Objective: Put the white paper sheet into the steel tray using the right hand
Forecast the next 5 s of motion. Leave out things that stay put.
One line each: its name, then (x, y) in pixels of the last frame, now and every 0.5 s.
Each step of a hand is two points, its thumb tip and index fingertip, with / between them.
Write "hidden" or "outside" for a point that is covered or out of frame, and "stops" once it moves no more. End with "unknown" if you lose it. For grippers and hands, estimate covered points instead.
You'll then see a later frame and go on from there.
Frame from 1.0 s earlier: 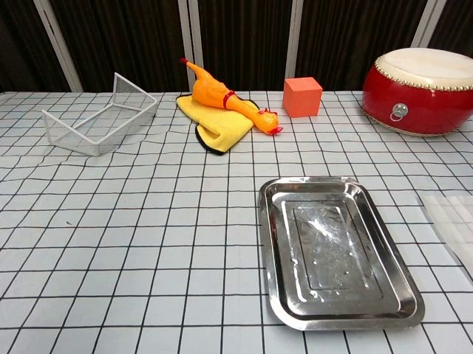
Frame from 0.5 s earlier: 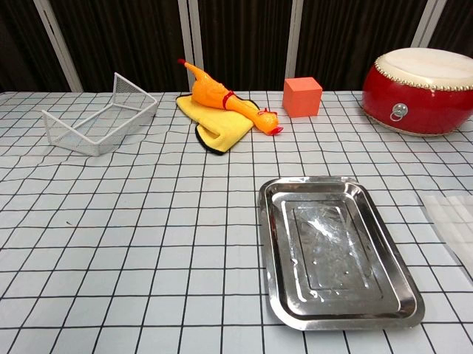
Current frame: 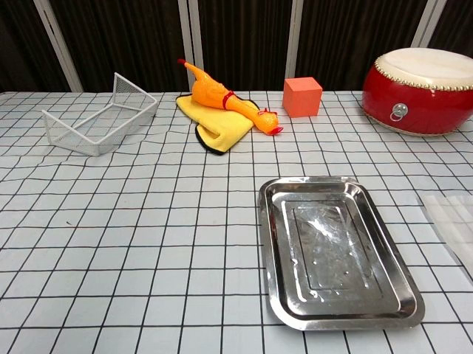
white paper sheet: (457, 227) (457, 227) (456, 225) (455, 224) (452, 224) (450, 222) (440, 200) (358, 198) (353, 220) (343, 229) (327, 235)
right robot hand: outside outside outside outside outside outside (472, 157)/(462, 154) (392, 152)/(381, 149) (405, 210)/(394, 205) (392, 238)/(380, 233) (373, 246)/(361, 244)

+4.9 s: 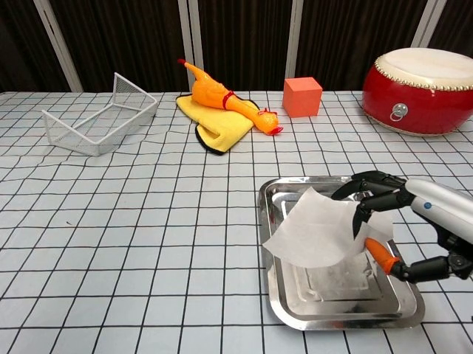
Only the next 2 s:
white paper sheet: (325, 229) (333, 263) (334, 247) (327, 251) (327, 251)
right robot hand: (367, 241)/(355, 236) (398, 265)/(386, 276) (399, 252)/(389, 262) (394, 279)/(360, 227) outside

